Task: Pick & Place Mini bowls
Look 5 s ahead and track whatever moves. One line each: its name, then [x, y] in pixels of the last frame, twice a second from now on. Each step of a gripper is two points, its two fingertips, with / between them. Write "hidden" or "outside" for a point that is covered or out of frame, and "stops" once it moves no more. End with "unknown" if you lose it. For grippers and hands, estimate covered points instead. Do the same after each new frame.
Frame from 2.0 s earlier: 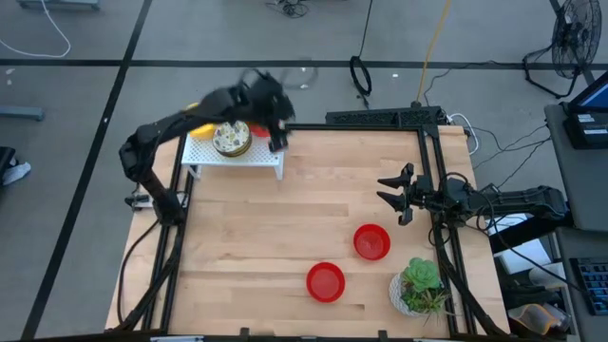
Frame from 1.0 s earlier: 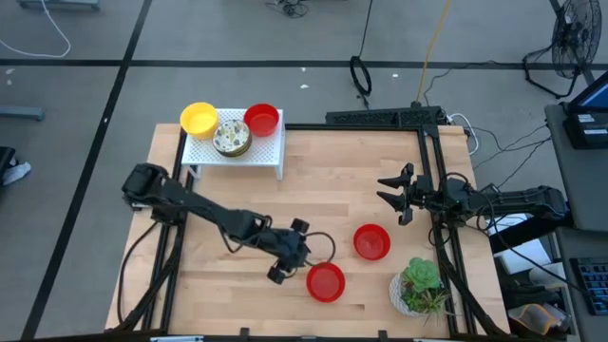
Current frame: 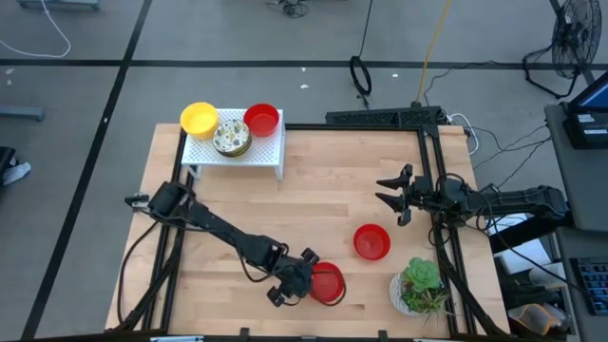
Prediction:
red mini bowl: [325, 282] [325, 254] [319, 203] [284, 122] [267, 112] hidden hidden hidden [257, 113] stops
robot's left gripper: [312, 283]/[303, 292] [313, 267]/[312, 269] [325, 227]/[325, 228] [286, 132]/[286, 132] [271, 117]/[271, 117] [268, 120]/[268, 121] [266, 117]/[268, 120] [284, 119]/[289, 132] [325, 180]/[323, 194] [342, 220]/[337, 235] [357, 244]/[351, 258]

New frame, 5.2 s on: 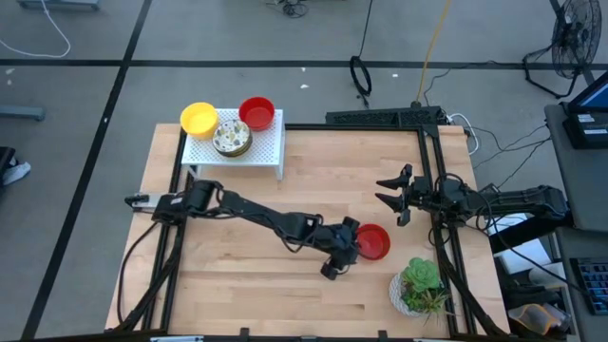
red mini bowl: [371, 242] [372, 242] [371, 242] [371, 242] [371, 242] [371, 242] [371, 242] [364, 229] [339, 233] [314, 238] [299, 240]
robot's left gripper: [362, 249]/[356, 263] [362, 248]/[356, 262] [337, 237]/[332, 253] [276, 216]/[276, 232] [243, 207]/[249, 222] [236, 208]/[242, 221] [236, 208]/[242, 221] [237, 205]/[243, 219] [276, 217]/[276, 233] [294, 240]/[287, 255] [293, 245]/[288, 256]
robot's right gripper: [376, 193]/[377, 184] [376, 193]/[377, 184] [376, 193]/[377, 184] [385, 183]/[385, 174] [362, 192]/[364, 184] [356, 250]/[358, 242] [353, 261]/[355, 252] [352, 248]/[352, 243] [321, 249]/[321, 249] [307, 259]/[307, 259] [308, 257]/[308, 257]

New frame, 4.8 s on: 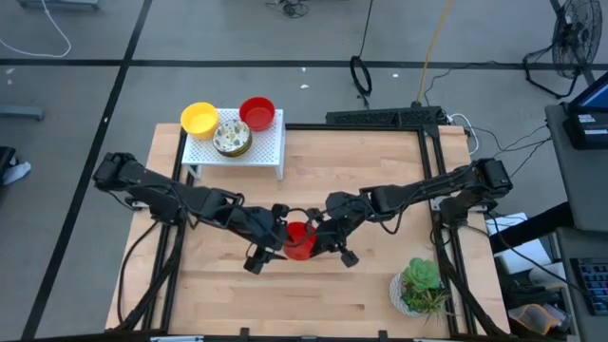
red mini bowl: [299, 240] [297, 240] [297, 220] [287, 142] [273, 125] [260, 109] [255, 104] [255, 108] stops
robot's left gripper: [295, 243]/[287, 259] [289, 253]/[289, 254] [293, 240]/[293, 241] [294, 162]/[294, 162] [271, 111]/[271, 111] [266, 110]/[267, 111] [265, 113]/[266, 115] [263, 112]/[266, 116] [256, 102]/[264, 113] [206, 123]/[213, 135] [194, 139]/[200, 149]
robot's right gripper: [308, 257]/[308, 257] [308, 257]/[307, 256] [333, 235]/[328, 222] [376, 202]/[373, 188] [384, 197]/[383, 183] [378, 198]/[378, 185] [375, 199]/[376, 187] [382, 197]/[383, 185] [377, 201]/[378, 189] stops

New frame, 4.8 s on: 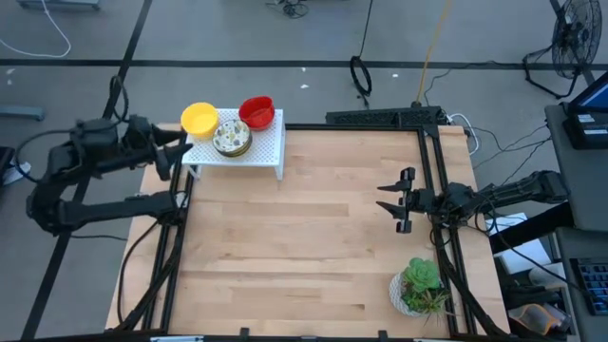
robot's left gripper: [189, 132]/[195, 143] [212, 144]/[216, 155] [234, 154]/[237, 164] [240, 170]/[242, 180] [237, 163]/[241, 173] stops

